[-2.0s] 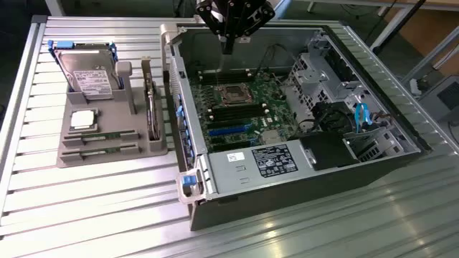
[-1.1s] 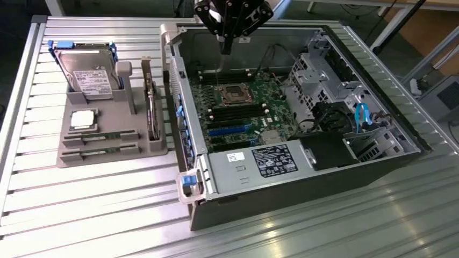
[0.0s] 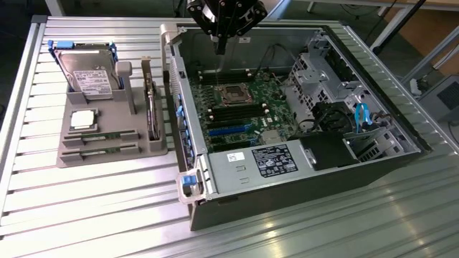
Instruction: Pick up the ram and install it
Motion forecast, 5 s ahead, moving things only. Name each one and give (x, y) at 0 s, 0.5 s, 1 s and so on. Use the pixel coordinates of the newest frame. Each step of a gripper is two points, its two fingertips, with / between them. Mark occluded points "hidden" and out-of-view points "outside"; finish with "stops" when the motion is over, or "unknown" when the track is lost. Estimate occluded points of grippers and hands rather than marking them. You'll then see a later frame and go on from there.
gripper: (221, 51)/(221, 51) (219, 51)/(219, 51) (216, 51)/(216, 51) (214, 52)/(214, 52) (211, 52)/(211, 52) (210, 52)/(210, 52) (210, 52)/(209, 52) (209, 52)/(209, 52) (207, 52)/(207, 52) stops

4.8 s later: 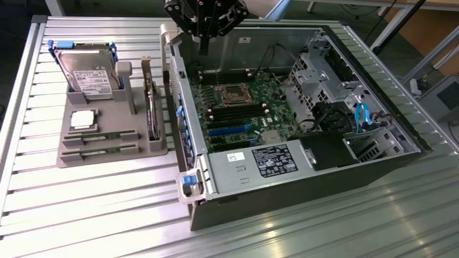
gripper: (205, 52)/(204, 52) (203, 52)/(203, 52) (202, 52)/(202, 52) (201, 52)/(201, 52) (201, 52)/(200, 52) (200, 52)/(200, 52) (199, 52)/(199, 52) (198, 52)/(198, 52) stops

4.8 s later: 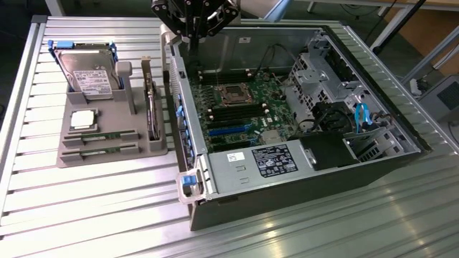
gripper: (195, 52)/(195, 52) (194, 52)/(194, 52) (193, 52)/(193, 52) (193, 52)/(193, 52) (192, 52)/(192, 52) (191, 52)/(190, 52) (190, 52)/(189, 52) (188, 52)/(188, 52) (185, 52)/(185, 52) (180, 53)/(180, 53) (177, 53)/(176, 53)

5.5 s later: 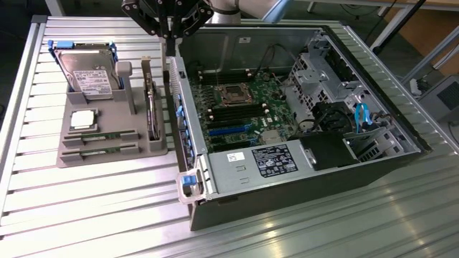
gripper: (173, 53)/(173, 53) (171, 53)/(171, 53) (168, 53)/(168, 53) (166, 53)/(166, 53) (162, 53)/(161, 53) (159, 53)/(158, 53) (155, 53)/(155, 53) (152, 53)/(152, 53) (149, 53)/(149, 53) (147, 54)/(147, 54) (145, 54)/(145, 54)

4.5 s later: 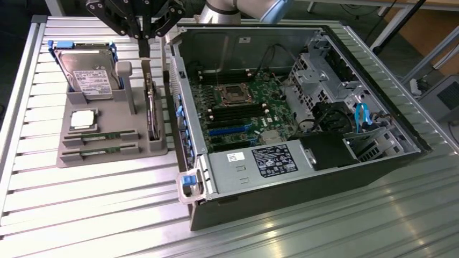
gripper: (147, 54)/(147, 54) (145, 54)/(145, 54) (143, 54)/(143, 54) (141, 54)/(141, 54) (137, 54)/(137, 54) (136, 54)/(136, 54) (136, 54)/(136, 54) (136, 54)/(136, 54) (136, 55)/(136, 55) (135, 57)/(135, 57) (132, 59)/(132, 59)

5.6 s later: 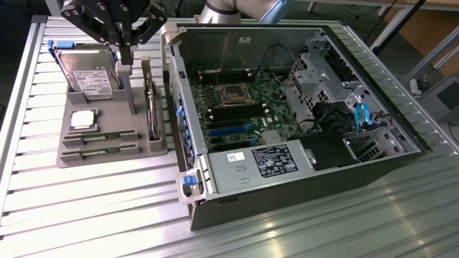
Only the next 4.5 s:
gripper: (131, 61)/(131, 61) (126, 66)/(126, 66) stops

